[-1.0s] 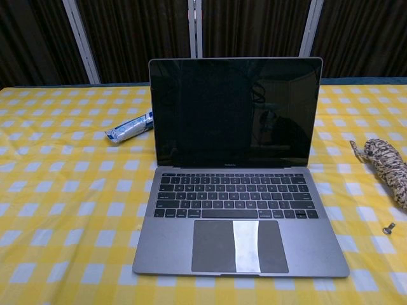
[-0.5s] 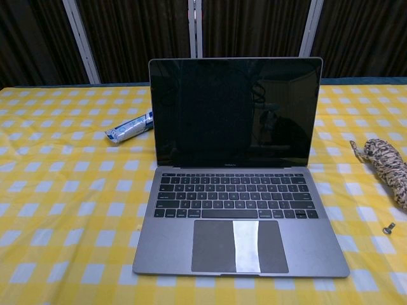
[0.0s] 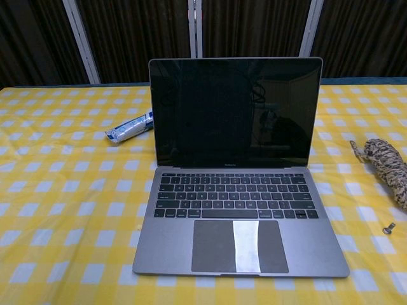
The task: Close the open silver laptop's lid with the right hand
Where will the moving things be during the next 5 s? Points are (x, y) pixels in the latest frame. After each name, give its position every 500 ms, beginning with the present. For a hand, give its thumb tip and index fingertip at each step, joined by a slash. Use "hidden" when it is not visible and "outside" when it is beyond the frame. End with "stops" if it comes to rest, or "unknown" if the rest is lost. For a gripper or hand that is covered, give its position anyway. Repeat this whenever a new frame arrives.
silver laptop: (238, 170) (238, 170) (238, 170) (238, 170) (236, 173) (235, 192) (236, 218) (237, 224) stops
right robot hand: outside (324, 7)/(296, 10) (302, 27)/(267, 35) (296, 39)/(263, 56) (296, 43)/(258, 64) (295, 72)/(248, 97) (301, 132)/(246, 157) (315, 192)/(262, 209) (335, 209)/(278, 211) (351, 125)/(286, 102) outside

